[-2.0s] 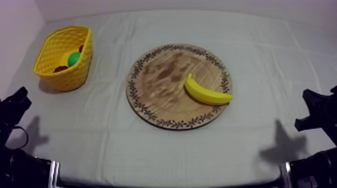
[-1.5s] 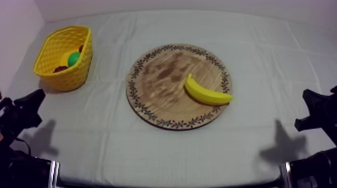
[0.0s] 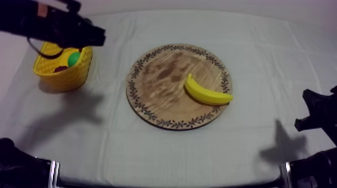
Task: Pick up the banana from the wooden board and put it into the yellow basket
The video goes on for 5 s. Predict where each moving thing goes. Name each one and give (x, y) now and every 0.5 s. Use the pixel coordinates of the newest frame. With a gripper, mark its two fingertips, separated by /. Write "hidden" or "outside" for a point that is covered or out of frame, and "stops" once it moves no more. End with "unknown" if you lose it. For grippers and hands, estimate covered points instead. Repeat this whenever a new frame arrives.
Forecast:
robot's left gripper: (100, 45)/(100, 45) (150, 39)/(150, 39) (196, 44)/(197, 44) (208, 58)/(208, 58) (203, 63)/(203, 63) (207, 58)/(206, 67) (206, 45)/(203, 86) (206, 56)/(202, 95) (201, 68)/(199, 101) (199, 77)/(199, 104) (200, 87)/(200, 99)

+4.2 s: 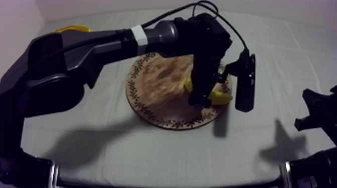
yellow banana: (205, 93) (205, 93) (202, 92) (209, 77) (208, 64) (200, 50) (165, 32) (129, 24) (92, 25) (65, 31) (54, 38)
robot's left gripper: (200, 73)/(199, 105) (199, 81)/(198, 102) (199, 87)/(199, 98) (205, 72)/(205, 84) (208, 55)/(211, 69) (198, 44)/(205, 56) (167, 24)/(177, 31) (128, 16)/(139, 19) (92, 16)/(103, 16) (61, 22)/(71, 20) (51, 28)/(61, 25)

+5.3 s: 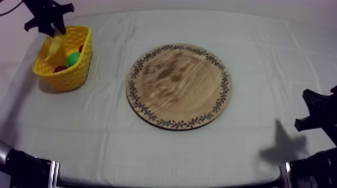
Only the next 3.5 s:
yellow banana: (56, 44) (63, 54) (64, 57) stops
robot's left gripper: (55, 36)/(65, 34) (64, 47)/(73, 45) (58, 52)/(79, 49) (53, 48)/(76, 43) (42, 45)/(67, 38) (36, 49)/(57, 47) (28, 66)/(43, 65) (32, 98)/(39, 97)

